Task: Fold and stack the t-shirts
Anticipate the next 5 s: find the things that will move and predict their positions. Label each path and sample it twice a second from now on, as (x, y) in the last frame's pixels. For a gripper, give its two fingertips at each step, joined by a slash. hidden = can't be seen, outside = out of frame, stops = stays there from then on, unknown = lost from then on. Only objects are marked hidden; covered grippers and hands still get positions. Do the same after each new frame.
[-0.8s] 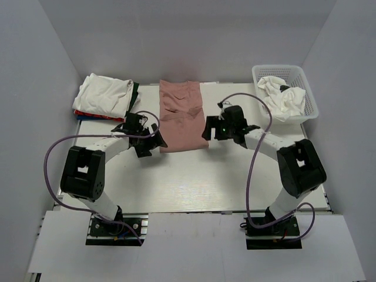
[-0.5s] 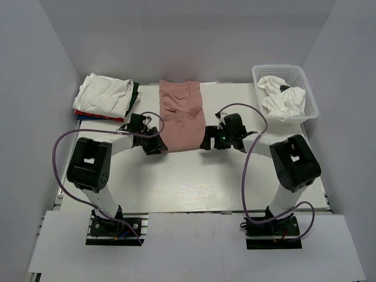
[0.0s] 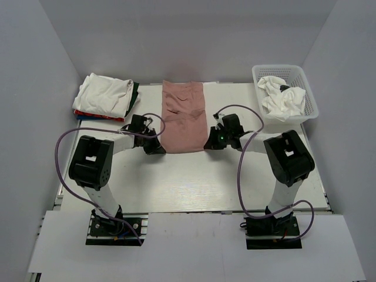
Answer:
pink t-shirt: (184, 119) (187, 136) (186, 135) (188, 131) (188, 125) (187, 123) (187, 123) (187, 123) stops
robot's left gripper: (165, 152)/(165, 152) (161, 158)/(161, 158) (161, 134)/(161, 134) (163, 114)/(163, 114) (165, 107)/(165, 107) (154, 108)/(167, 100) (168, 107)/(180, 102) (169, 110)/(180, 104) (165, 105)/(177, 100) (157, 114)/(171, 109) (168, 124)/(176, 122)
robot's right gripper: (205, 147)/(205, 147) (211, 161)/(211, 161) (210, 147)/(210, 147) (212, 122)/(212, 122) (209, 110)/(209, 110) (200, 104)/(211, 105) (196, 118)/(204, 118) (195, 130)/(200, 132) (198, 124)/(207, 123) (202, 134)/(211, 131) (205, 138)/(214, 134)

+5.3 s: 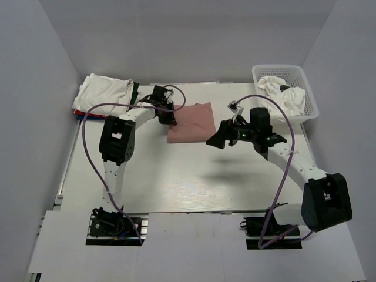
pink t-shirt: (192, 123) (172, 117) (153, 107) (134, 96) (120, 91) (112, 94) (109, 95) (107, 96) (107, 96) stops
robot's left gripper: (175, 124)/(175, 124) (163, 115)/(163, 115) (144, 93)/(144, 93) (121, 79)/(121, 79) (106, 80)/(106, 80) (92, 82)/(92, 82) (83, 87)/(94, 90) (75, 79)/(94, 80) (103, 76)/(120, 79) (116, 83)/(132, 86) (116, 75)/(132, 76)
robot's right gripper: (206, 142)/(215, 136) (210, 142)/(221, 136) (212, 140)/(224, 135) (211, 140)/(223, 135) (209, 134)/(220, 130) (206, 128)/(218, 125) (205, 126)/(217, 124) (204, 126)/(216, 124) (207, 131)/(219, 129) stops

